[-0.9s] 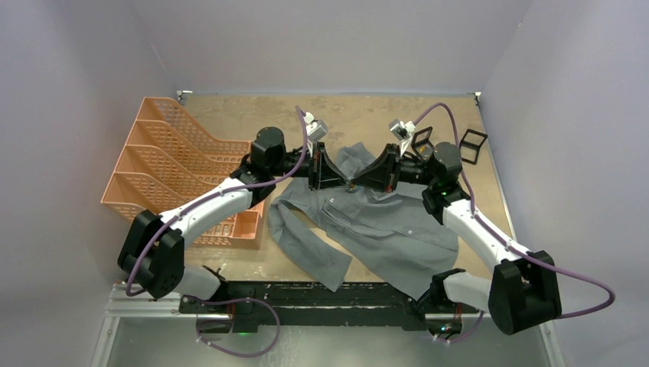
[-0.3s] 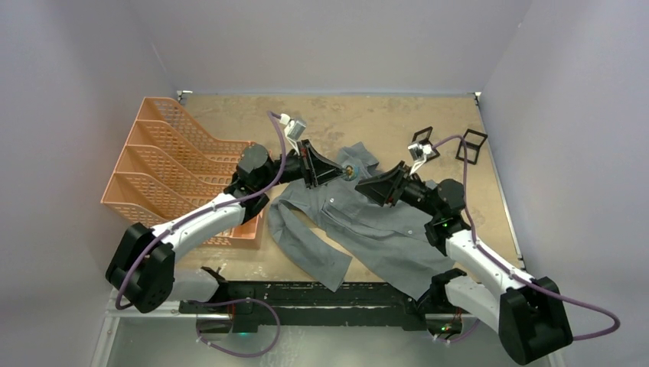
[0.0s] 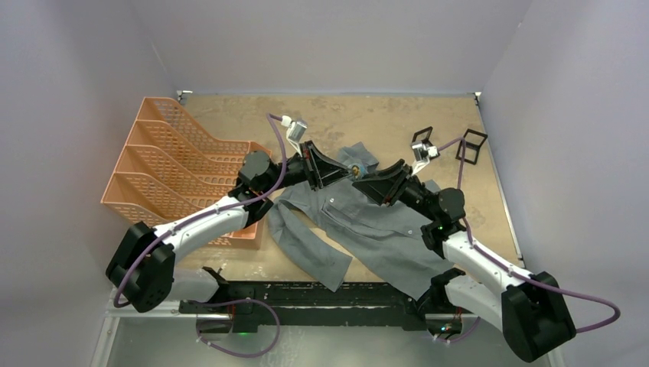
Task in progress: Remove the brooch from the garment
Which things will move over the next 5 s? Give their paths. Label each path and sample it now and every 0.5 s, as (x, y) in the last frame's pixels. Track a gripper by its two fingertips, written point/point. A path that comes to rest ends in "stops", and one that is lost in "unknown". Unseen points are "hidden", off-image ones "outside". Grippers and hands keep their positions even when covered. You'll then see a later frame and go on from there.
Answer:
small round brooch: (356, 170) (356, 169) (357, 169) (405, 154) (449, 148) (465, 147) (467, 150) stops
robot's left gripper: (352, 170)/(353, 170) (352, 169)/(353, 169) (328, 160)/(335, 165) (244, 154)/(272, 161) (222, 167)/(255, 172) stops
robot's right gripper: (354, 181)/(355, 176) (357, 175)/(357, 174) (360, 174)/(360, 174) (407, 157)/(407, 157) (449, 153)/(449, 153) (466, 147)/(466, 147) (470, 149)/(470, 149) (469, 152)/(469, 152) (468, 150)/(469, 155) (472, 143)/(476, 156) (472, 140)/(484, 161)

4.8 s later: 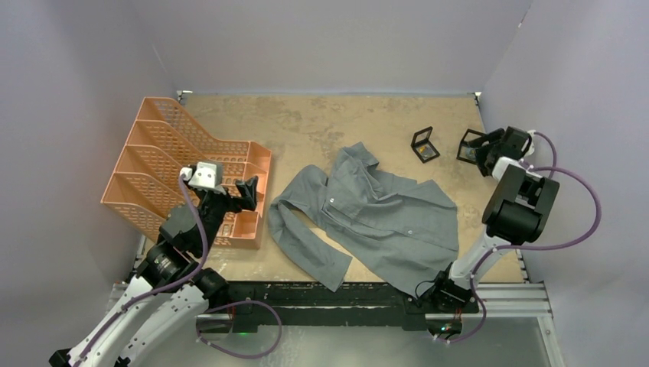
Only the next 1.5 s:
robot's left gripper: (222, 170)/(256, 176) (213, 171)/(248, 173) (183, 176)/(219, 173) (173, 186)/(206, 180)
robot's right gripper: (471, 144)/(479, 163) (481, 128)/(501, 149) (477, 140)/(512, 152) (477, 178)/(513, 192)

